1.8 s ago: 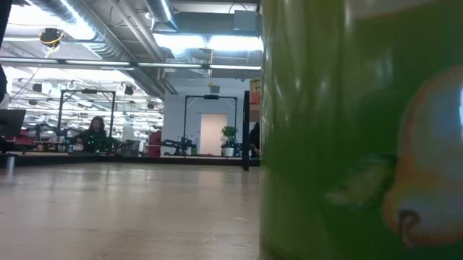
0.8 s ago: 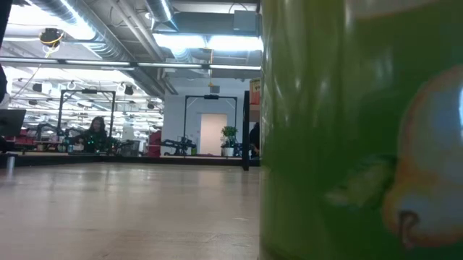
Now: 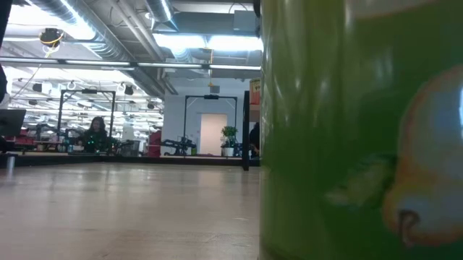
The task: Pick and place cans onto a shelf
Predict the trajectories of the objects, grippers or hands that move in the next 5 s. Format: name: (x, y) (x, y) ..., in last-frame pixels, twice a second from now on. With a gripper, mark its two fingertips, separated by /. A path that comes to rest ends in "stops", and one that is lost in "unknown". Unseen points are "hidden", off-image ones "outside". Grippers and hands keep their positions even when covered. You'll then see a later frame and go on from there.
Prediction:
robot's right gripper: (295, 81)/(295, 81) (296, 83)/(296, 83) (296, 83)/(296, 83) (330, 93)/(330, 93) (302, 85)/(302, 85) (314, 102)/(314, 102) (308, 83)/(308, 83) (324, 57)/(324, 57) (331, 74)/(331, 74) (337, 78)/(337, 78) (345, 78)/(345, 78)

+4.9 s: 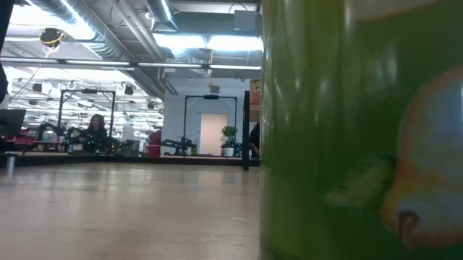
robot's right gripper: (344, 78)/(344, 78) (338, 72)/(338, 72) (329, 78)/(329, 78) (337, 79)/(337, 79) (339, 78)/(339, 78) (339, 74)/(339, 74) (349, 37)/(349, 37) outside outside stops

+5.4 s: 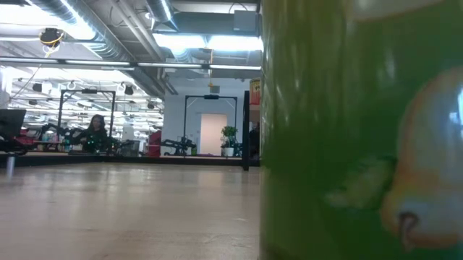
green pears can: hidden hidden hidden hidden hidden hidden (190, 38) (206, 71) (227, 121) (222, 139) (234, 139)
robot's left gripper: outside outside outside outside outside outside (102, 3)/(102, 3) (215, 44)/(215, 44) (220, 91)/(220, 91) (215, 107)/(215, 107) (228, 103)/(231, 101)

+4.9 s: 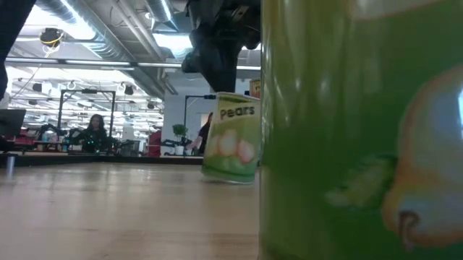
robot's left gripper: (228, 104)/(230, 102) (228, 94)/(231, 91) (212, 6)/(214, 1) outside outside outside outside outside stops
robot's right gripper: outside outside outside outside (284, 15)/(282, 16) (275, 1)/(274, 2) (274, 16)/(268, 21) (276, 48)/(260, 50) (270, 111)/(253, 108) (258, 122)/(244, 119) (239, 120)/(238, 120)

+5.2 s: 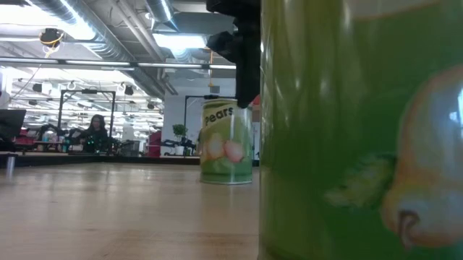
green pears can: (226, 142) (231, 82) (265, 26) hidden hidden hidden hidden hidden hidden hidden hidden
robot's right gripper: (238, 115)/(238, 115) (241, 61)/(241, 61) outside outside (311, 24)/(311, 24) (305, 59)/(305, 59) (308, 69)/(308, 69) (309, 69)/(308, 69) (308, 69)/(308, 69) (308, 68)/(307, 69) (299, 28)/(298, 30)

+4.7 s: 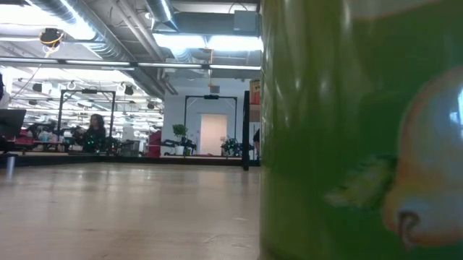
green pears can: (369, 129) (369, 129) (369, 129) (369, 129) (369, 129) (369, 129) (369, 129) (371, 129) (375, 129) (378, 129) (381, 129)
robot's left gripper: outside outside outside outside outside outside (300, 11)/outside (315, 16)/outside (316, 29)/(330, 1) (329, 43)/(346, 12) (313, 60)/(327, 33)
robot's right gripper: (304, 67)/(303, 67) outside outside outside outside stops

